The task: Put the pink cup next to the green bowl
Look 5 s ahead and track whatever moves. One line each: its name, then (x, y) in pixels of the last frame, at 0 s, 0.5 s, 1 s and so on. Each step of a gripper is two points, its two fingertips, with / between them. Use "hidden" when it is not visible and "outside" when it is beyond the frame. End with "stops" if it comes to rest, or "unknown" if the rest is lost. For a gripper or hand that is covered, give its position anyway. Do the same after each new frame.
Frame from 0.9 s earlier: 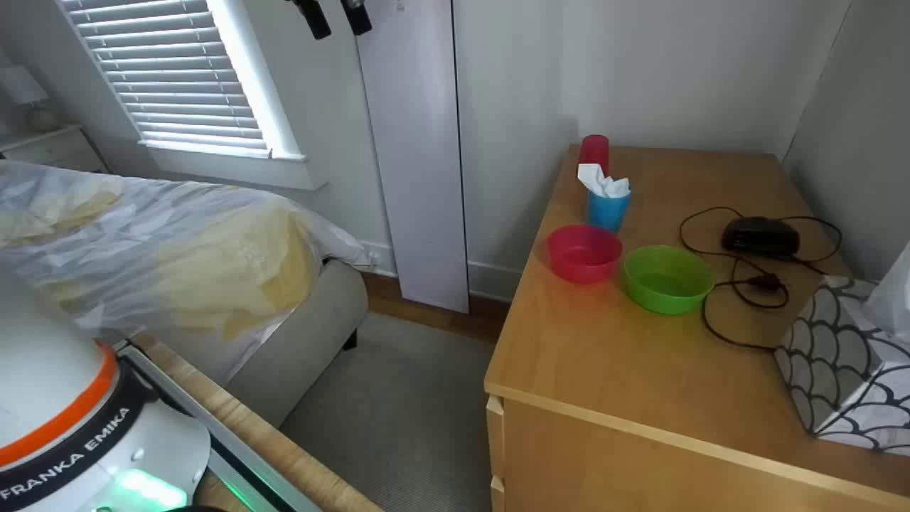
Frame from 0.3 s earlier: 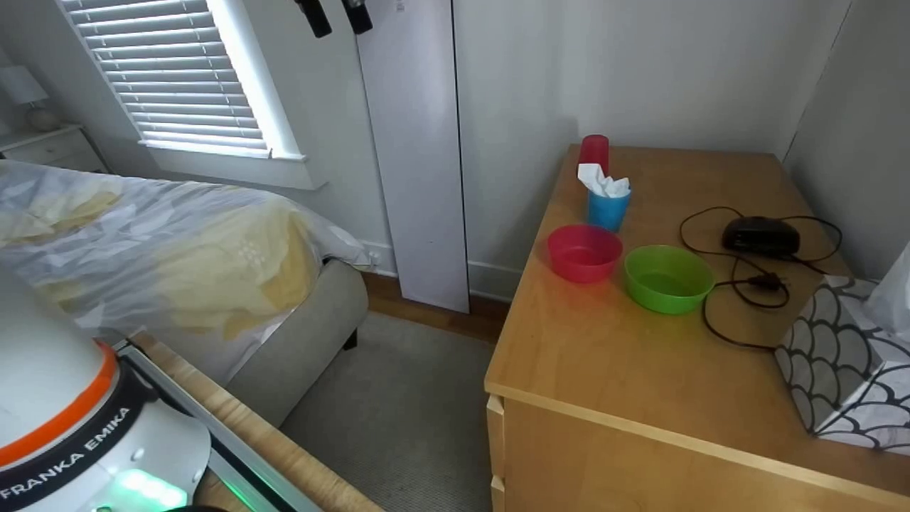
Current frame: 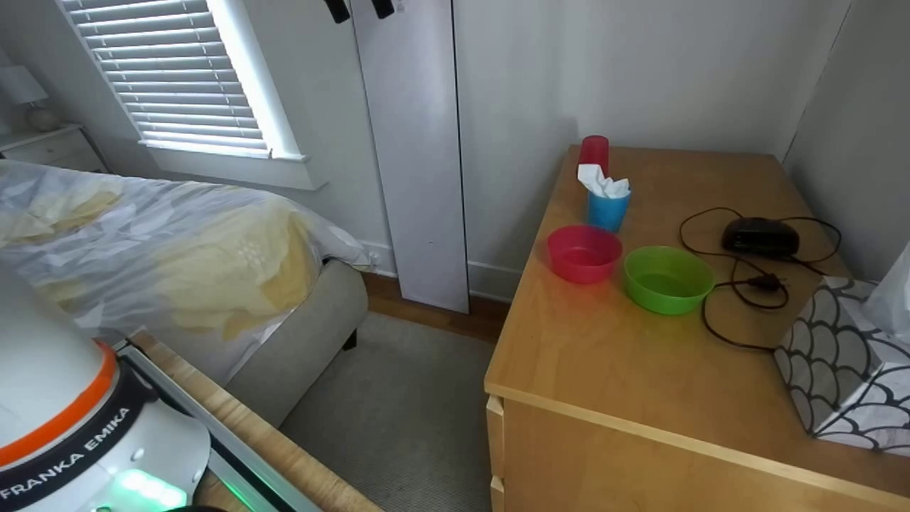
gripper: (389, 15)/(348, 21) (458, 28)/(413, 33) (528, 40)/(479, 48) (546, 39)/(496, 48) (554, 57)/(506, 65) (576, 88)/(533, 99) (590, 99)/(550, 112) (591, 97)/(552, 111) (593, 117)/(556, 126) (598, 123)/(562, 132) (601, 125)/(567, 135)

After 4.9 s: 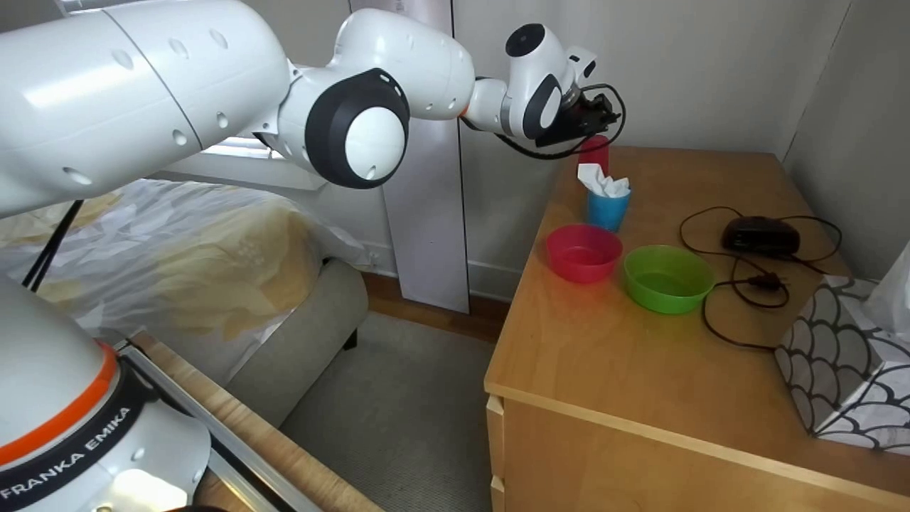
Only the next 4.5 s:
pink plastic cup: (593, 158) (593, 158) (596, 160) (601, 163) (608, 173) (622, 189) (639, 201) (653, 209) stops
gripper: (601, 124)/(566, 134) (605, 130)/(580, 137) (614, 142)/(585, 151) (619, 147)/(590, 156) (625, 157)/(596, 165) (643, 173)/(611, 178) (666, 188)/(631, 187) (686, 199)/(648, 194) (682, 213)/(646, 203) (678, 214)/(645, 201)

